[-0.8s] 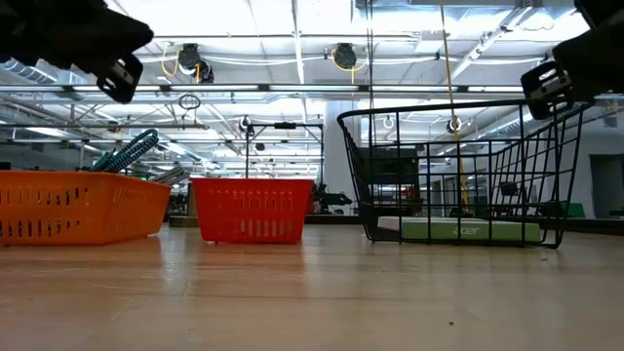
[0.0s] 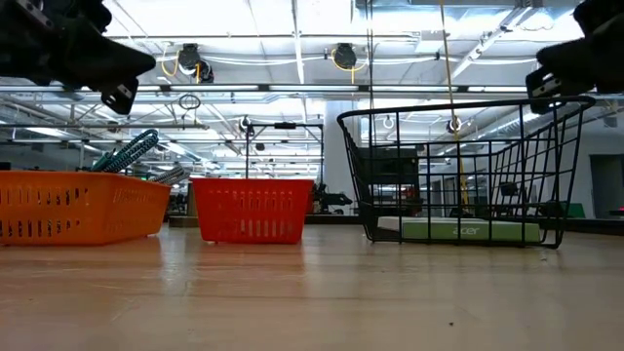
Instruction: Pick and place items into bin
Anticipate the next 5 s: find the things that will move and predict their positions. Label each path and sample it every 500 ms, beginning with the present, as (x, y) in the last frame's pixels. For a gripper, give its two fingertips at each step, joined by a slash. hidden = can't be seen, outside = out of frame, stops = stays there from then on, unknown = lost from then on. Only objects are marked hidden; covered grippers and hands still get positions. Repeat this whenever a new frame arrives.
robot's left gripper: (156, 61)/(155, 60) (145, 105)/(145, 105) (146, 102)/(144, 100) stops
robot's right gripper: (539, 58)/(539, 58) (528, 74)/(528, 74) (523, 68)/(523, 68) stops

